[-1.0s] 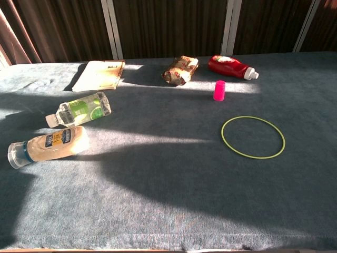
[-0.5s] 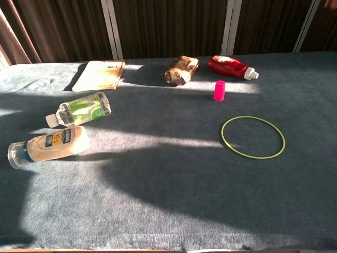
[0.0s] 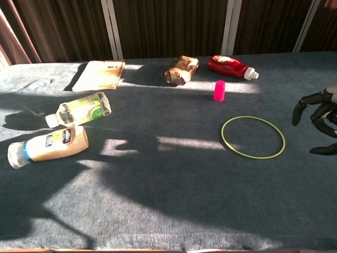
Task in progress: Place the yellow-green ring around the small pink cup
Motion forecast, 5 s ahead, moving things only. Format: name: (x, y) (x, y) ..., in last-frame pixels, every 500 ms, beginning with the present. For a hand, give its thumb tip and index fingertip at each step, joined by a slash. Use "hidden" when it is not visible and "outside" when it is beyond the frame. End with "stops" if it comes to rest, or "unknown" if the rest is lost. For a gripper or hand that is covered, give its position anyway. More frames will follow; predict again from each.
yellow-green ring: (253, 137) (253, 137) (253, 137) (258, 135) (280, 120) (277, 98) (251, 74) (224, 71) (222, 82) (219, 84) (212, 98)
right robot hand: (310, 151)/(294, 124) (287, 152)/(277, 140) (281, 155)/(273, 145) (279, 155)/(275, 148) (279, 151)/(282, 146) (271, 128)/(274, 124) (242, 97)/(245, 93) (212, 89)/(216, 85) (209, 99)/(213, 95) (205, 100)/(210, 96) (206, 105)/(206, 99)

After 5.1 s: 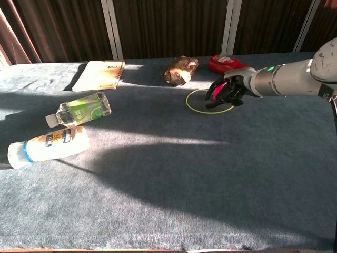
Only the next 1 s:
right robot hand: (206, 106)/(206, 100) (209, 114)/(200, 92) (309, 103)/(294, 63)

